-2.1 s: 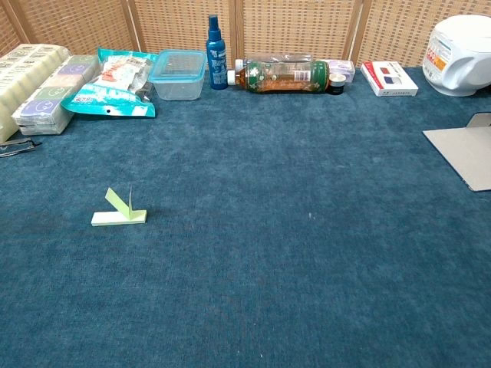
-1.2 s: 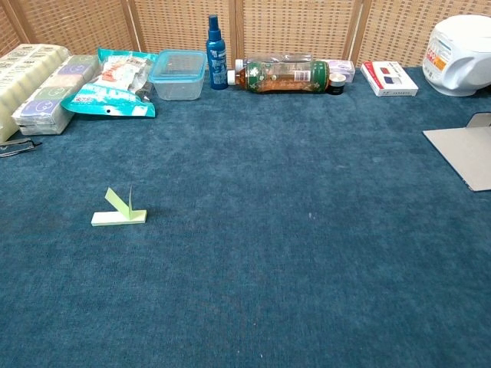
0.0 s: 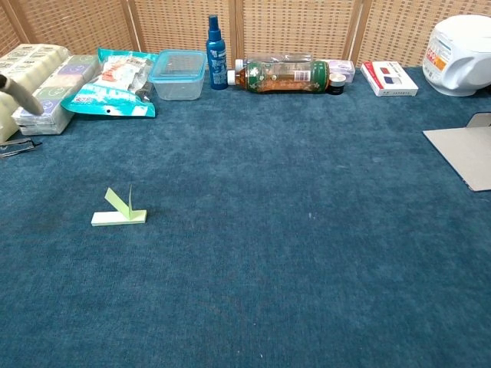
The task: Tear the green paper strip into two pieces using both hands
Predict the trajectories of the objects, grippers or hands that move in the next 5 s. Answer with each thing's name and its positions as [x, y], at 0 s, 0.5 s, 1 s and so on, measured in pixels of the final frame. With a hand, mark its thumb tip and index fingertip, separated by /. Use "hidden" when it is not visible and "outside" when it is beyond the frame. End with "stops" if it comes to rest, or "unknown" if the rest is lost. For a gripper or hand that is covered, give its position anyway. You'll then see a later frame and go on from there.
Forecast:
green sticky note pad: [119, 218] [119, 218] [119, 218] [119, 218] [119, 218] [119, 218] [119, 218] [119, 218] [119, 219] [113, 205] [105, 168]
green paper strip: [122, 204] [122, 204] [122, 204] [122, 204] [122, 204] [122, 204] [122, 204] [122, 204] [121, 205] [115, 192] [104, 153]
left robot hand: [0, 142]/[40, 112] [30, 179]/[61, 154] [40, 205]/[73, 164] [58, 209]/[85, 176] [79, 215]/[100, 189] [95, 220]/[111, 199] [101, 226]/[115, 207] [103, 228]/[115, 210] [104, 228]/[113, 212] [99, 213]/[108, 197] [89, 175]/[102, 157]

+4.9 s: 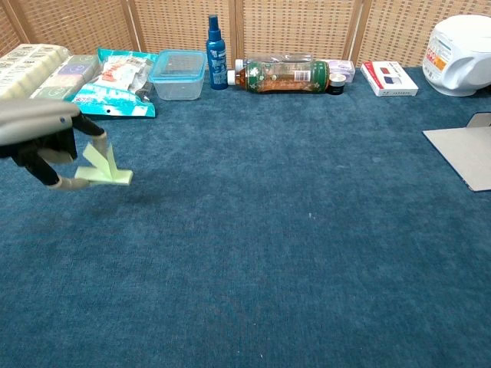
green sticky note pad: [104, 176] [112, 137] [142, 121] [176, 119] [188, 119] [201, 124] [212, 132] [217, 136] [216, 137] [216, 143] [218, 143]
green paper strip: [103, 162] [109, 120] [138, 103] [175, 100] [189, 100] [203, 106] [215, 114] [220, 119] [219, 119] [220, 126] [223, 127]
left robot hand: [87, 183]/[100, 166] [95, 140]/[110, 122] [124, 121]/[141, 104] [157, 118]/[176, 100] [169, 118]/[188, 101] [183, 124]/[202, 107] [194, 131]/[214, 114] [199, 136]/[220, 118] [196, 136]/[217, 119] [197, 142]/[218, 125] [201, 142]/[219, 126]
right robot hand: outside [478, 146]/[458, 78] [423, 138]/[407, 71] [348, 123]/[329, 77] [308, 129]/[287, 99] [287, 123]/[269, 99] [267, 127]/[249, 105] [251, 134]/[233, 111] [250, 136]/[232, 114] [241, 137]/[223, 110] [237, 137]/[222, 115]

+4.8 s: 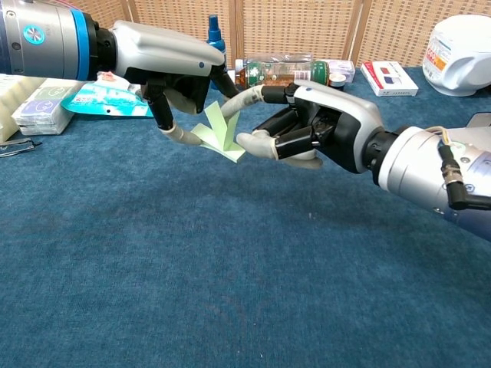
green sticky note pad: [218, 143] [218, 143] [217, 142] [215, 146] [215, 150] [210, 151] [200, 155] [179, 159] [148, 146] [155, 155] [166, 180]
green paper strip: [222, 126] [225, 129] [229, 131] [232, 137] [235, 141] [233, 141] [237, 141] [255, 141] [277, 160] [264, 192] [263, 194]
left robot hand: [200, 142]/[219, 126] [201, 141]/[219, 126] [200, 141]/[216, 128] [198, 144]/[214, 134] [197, 149]/[215, 139] [192, 152]/[210, 142] [182, 156]/[199, 146] [162, 160]/[178, 150] [133, 149]/[147, 138] [129, 142]/[154, 125] [109, 129]/[151, 95]
right robot hand: [238, 138]/[222, 113] [236, 136]/[223, 117] [234, 138]/[222, 126] [230, 140]/[225, 134] [228, 141]/[228, 136] [230, 141]/[230, 137] [234, 142]/[235, 137] [247, 143]/[248, 138] [292, 141]/[286, 131] [346, 128]/[324, 97] [383, 108]/[361, 73]

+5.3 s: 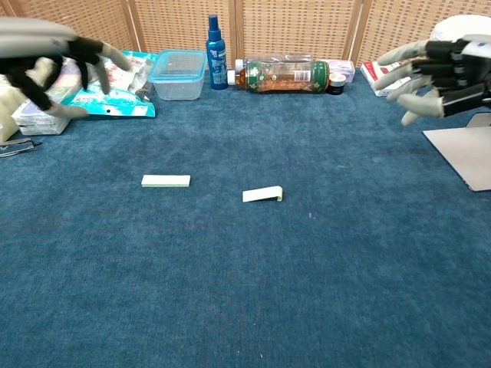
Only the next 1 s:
right robot hand: [399, 99]/[379, 62] [440, 103]/[419, 65] outside

